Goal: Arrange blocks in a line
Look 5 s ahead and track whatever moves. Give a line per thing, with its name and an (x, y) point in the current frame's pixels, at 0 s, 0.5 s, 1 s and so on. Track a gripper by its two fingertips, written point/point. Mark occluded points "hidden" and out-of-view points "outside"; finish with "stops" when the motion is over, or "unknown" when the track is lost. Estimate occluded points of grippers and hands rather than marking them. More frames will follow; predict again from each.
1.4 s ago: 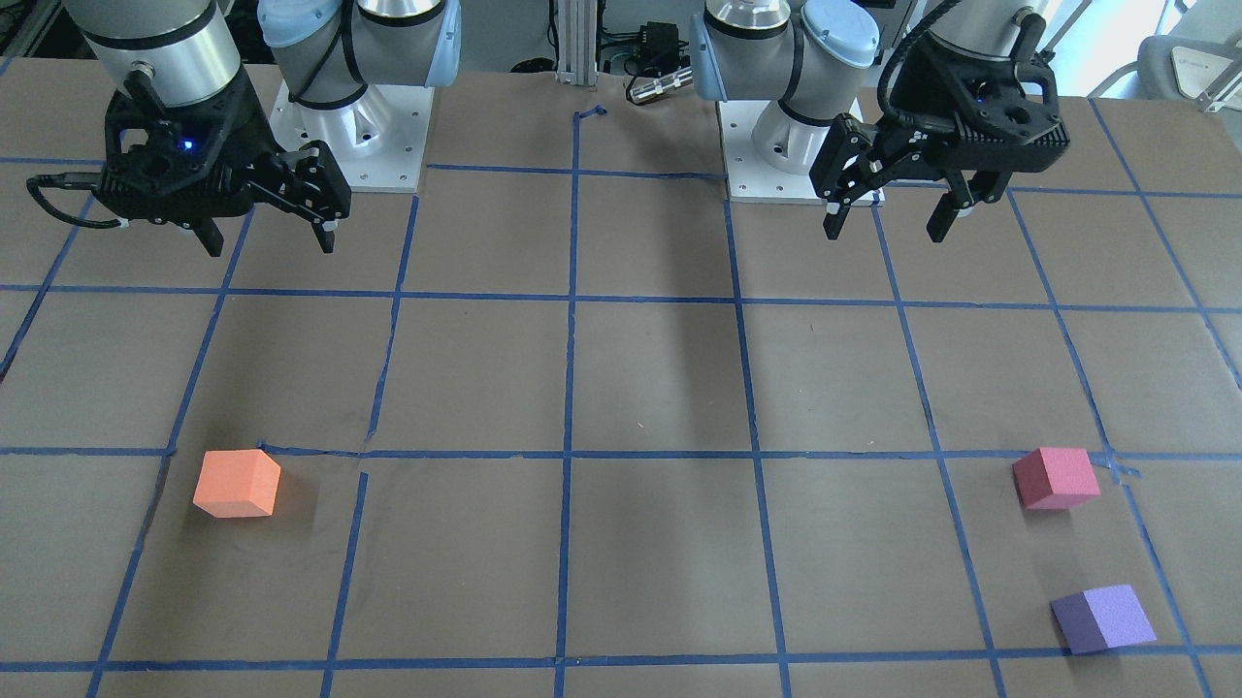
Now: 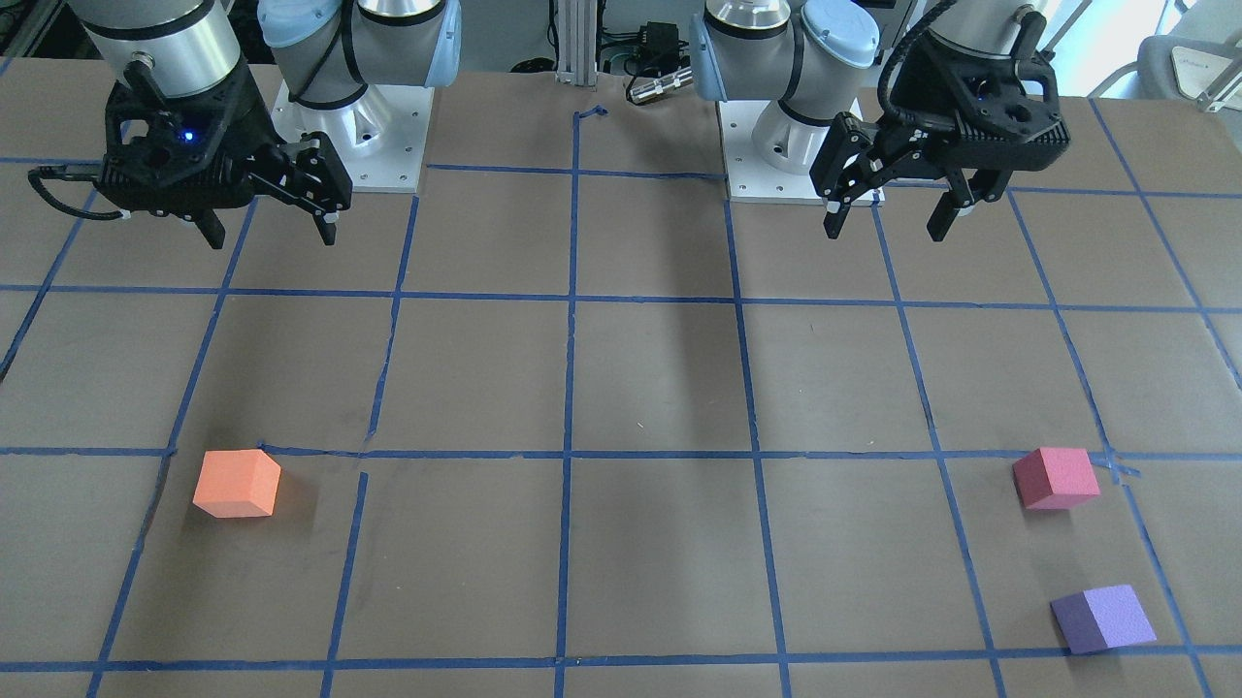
orange block: (237, 483) (237, 483) (237, 483) (237, 483) (237, 483) (237, 483) (237, 483) (235, 483) (229, 485) (224, 486) (271, 497)
robot's right gripper: (327, 238)/(224, 241) (324, 241)/(221, 243) (294, 254)/(188, 253) (234, 313)/(126, 315) (219, 430)/(120, 433) (248, 471)/(160, 476) (265, 480)/(183, 486) (264, 489)/(184, 494) (267, 490)/(195, 495) (243, 498)/(193, 501) (282, 495)/(230, 496)

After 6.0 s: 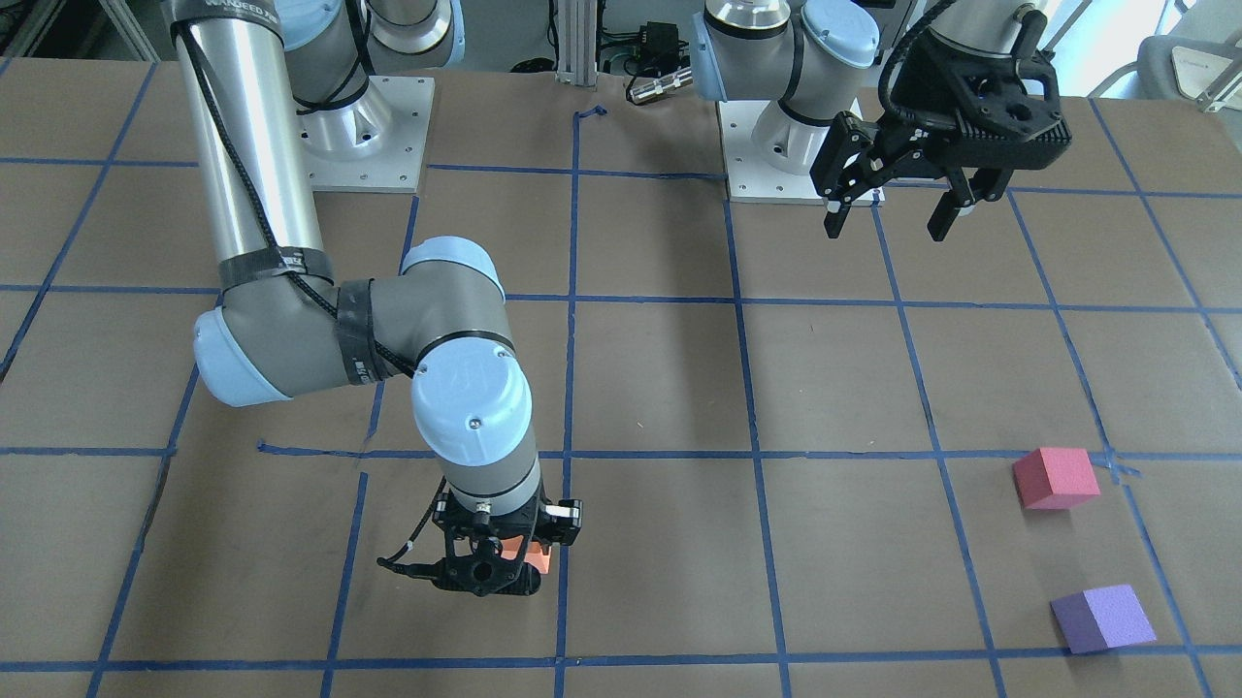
orange block: (518, 551) (555, 551) (592, 551) (600, 551) (600, 551) (600, 551) (600, 551) (600, 551) (600, 551) (597, 553) (651, 556)
robot's left gripper: (928, 236)/(833, 234) (929, 234)/(834, 231) (936, 228)/(840, 226) (949, 229)/(852, 226) (943, 226)/(846, 220) (922, 274)/(831, 271) (818, 420)/(730, 410) (695, 501)/(614, 481) (651, 548)/(575, 525) (625, 559)/(557, 541) (620, 571)/(577, 558)
robot's right gripper: (541, 546)/(493, 543) (602, 557)/(556, 551) (621, 558)/(574, 551) (635, 552)/(558, 540) (591, 524)/(504, 510) (410, 459)/(305, 460) (307, 361)/(201, 363) (292, 354)/(184, 354) (313, 299)/(206, 300) (351, 268)/(248, 273) (353, 262)/(249, 266)

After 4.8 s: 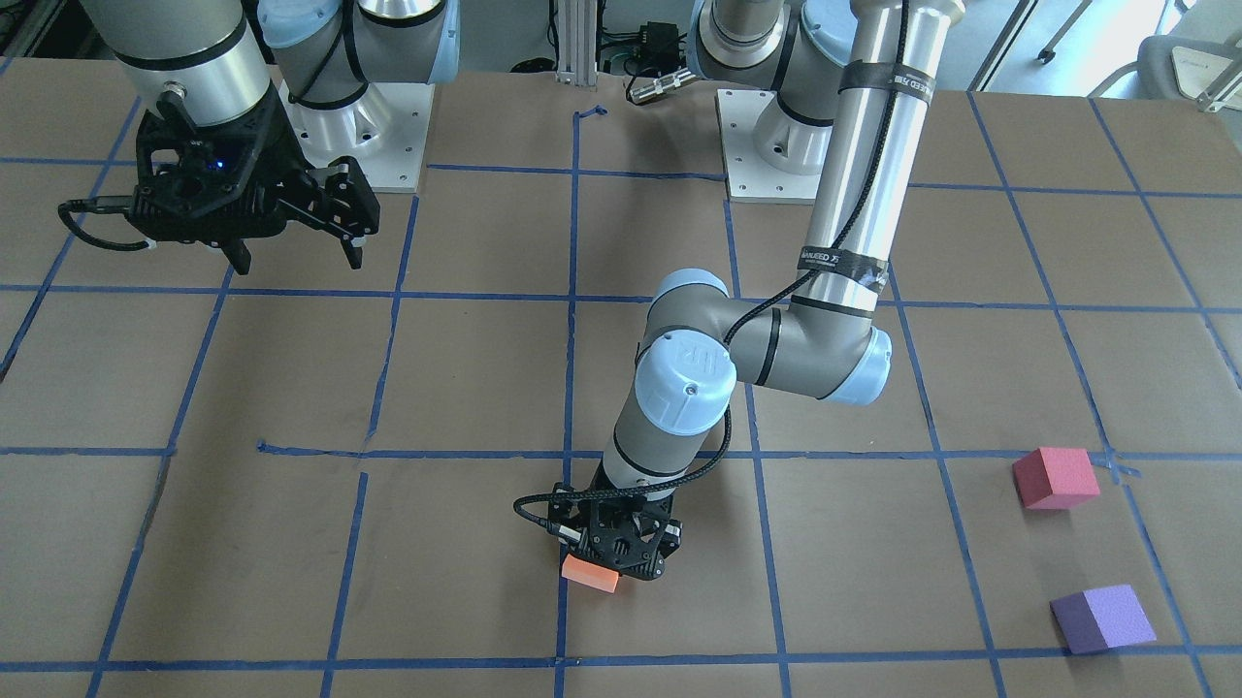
orange block: (596, 554) (731, 559) (866, 564) (989, 555) (1085, 536) (1108, 534) (1102, 539) (1097, 542) (1093, 543) (1089, 545) (1082, 543)
robot's left gripper: (615, 568)/(564, 552) (685, 592)/(638, 582) (878, 582)/(831, 583) (1016, 554)/(972, 561) (1103, 546)/(1063, 548) (1125, 543)/(1086, 544) (1119, 549)/(1081, 550) (1104, 555)/(1068, 556) stops

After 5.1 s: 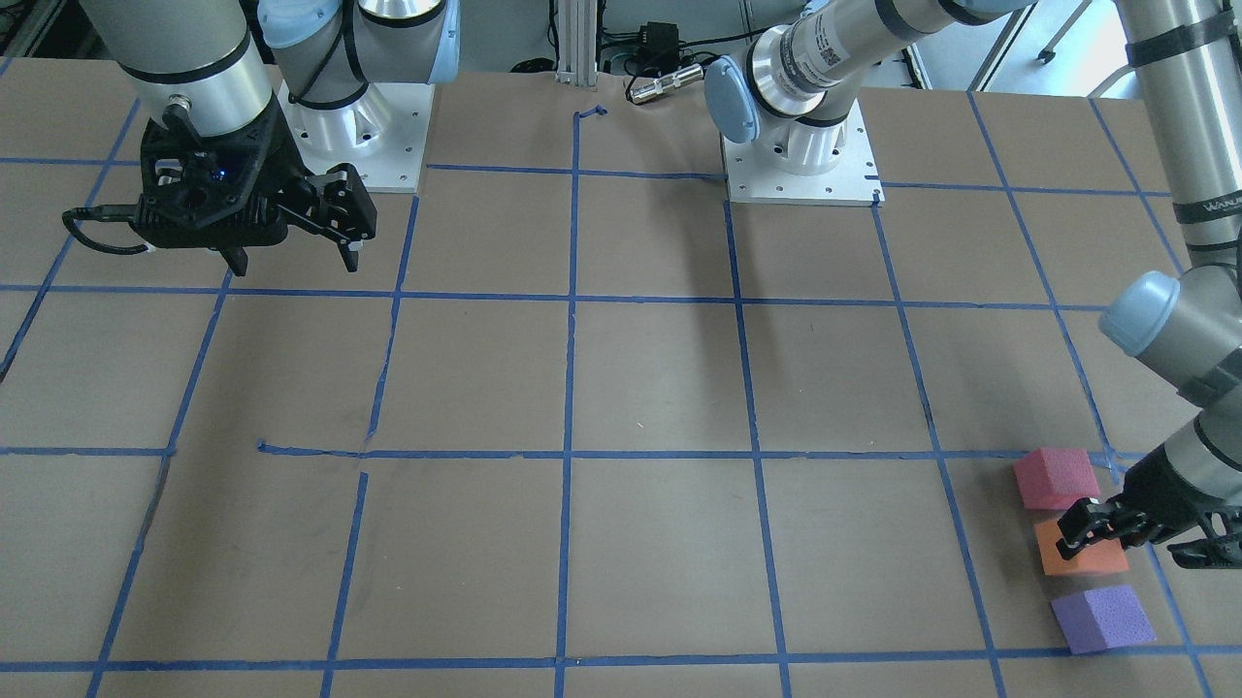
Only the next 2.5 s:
robot's left gripper: (1097, 555)/(1061, 555) (1103, 552)/(1054, 552) (1121, 519)/(1057, 517) (1099, 405)/(1023, 396) (996, 291)/(899, 282) (947, 217)/(845, 209)

